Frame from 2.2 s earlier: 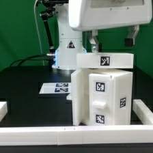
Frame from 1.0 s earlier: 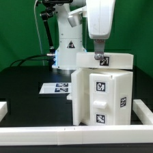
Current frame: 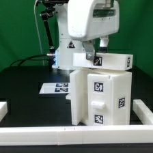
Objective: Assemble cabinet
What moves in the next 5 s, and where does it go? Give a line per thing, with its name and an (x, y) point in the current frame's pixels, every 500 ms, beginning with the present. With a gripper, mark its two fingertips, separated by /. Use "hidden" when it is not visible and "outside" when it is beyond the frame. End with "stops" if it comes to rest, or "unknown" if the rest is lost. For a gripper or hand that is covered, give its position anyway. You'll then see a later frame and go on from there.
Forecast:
white cabinet top block: (102, 61) (103, 62) (102, 62) (99, 62) (102, 62) (107, 62) (107, 62) stops
white cabinet body with doors: (101, 98) (100, 98) (99, 98) (98, 98) (99, 98) (102, 98) stops
gripper: (92, 59)/(102, 55) (88, 58)/(107, 56) (87, 58)/(110, 56) (88, 58)/(113, 58) (93, 57)/(116, 58) (102, 57)/(123, 59) (103, 56)/(124, 58) (102, 46)/(129, 46) (100, 48)/(133, 48) (103, 48)/(140, 45) (103, 49)/(137, 45)

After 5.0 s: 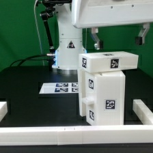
gripper: (103, 49)/(137, 45) (106, 50)/(125, 45) (109, 52)/(114, 48) (116, 56)/(104, 51) (114, 60)/(102, 54) (110, 60)/(102, 56) (106, 60)/(105, 56) (100, 59)/(109, 57) (96, 59)/(112, 58) (94, 58)/(116, 58) (94, 57)/(119, 59)

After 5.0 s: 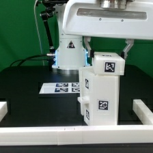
white cabinet top block: (108, 63) (106, 63) (109, 63) (112, 64) (113, 64) stops
white cabinet body with doors: (100, 97) (102, 96) (104, 97) (105, 97) stops
gripper: (94, 57)/(119, 59) (96, 57)/(121, 59) (101, 57)/(123, 60) (105, 57)/(123, 60) (109, 57)/(121, 61) (109, 54)/(124, 58) (109, 47)/(127, 50) (108, 50)/(141, 50) (108, 51)/(145, 49) (109, 52)/(142, 48) (114, 53)/(135, 48)

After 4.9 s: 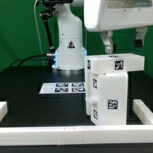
white cabinet top block: (114, 64) (114, 64) (114, 64) (114, 64) (113, 63) (110, 63) (109, 63) (111, 62) (116, 62) (121, 61) (121, 61)
white cabinet body with doors: (106, 97) (106, 97) (106, 97) (106, 97) (105, 96) (104, 96) (104, 96) (106, 96) (111, 95) (116, 95) (115, 95)
gripper: (113, 52)/(137, 48) (115, 55)/(125, 51) (120, 57)/(115, 52) (124, 62)/(109, 56) (118, 61)/(109, 57) (112, 61)/(110, 57) (107, 60)/(115, 57) (103, 59)/(119, 58) (107, 58)/(126, 58) (113, 58)/(130, 57) (111, 58)/(132, 58)

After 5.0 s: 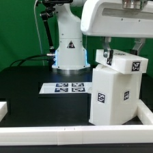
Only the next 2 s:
white cabinet top block: (121, 61) (124, 61) (121, 62) (119, 62) (117, 62)
gripper: (111, 58)/(132, 58) (111, 57)/(136, 58) (113, 57)/(138, 59) (111, 57)/(134, 60) (106, 51)/(136, 55)

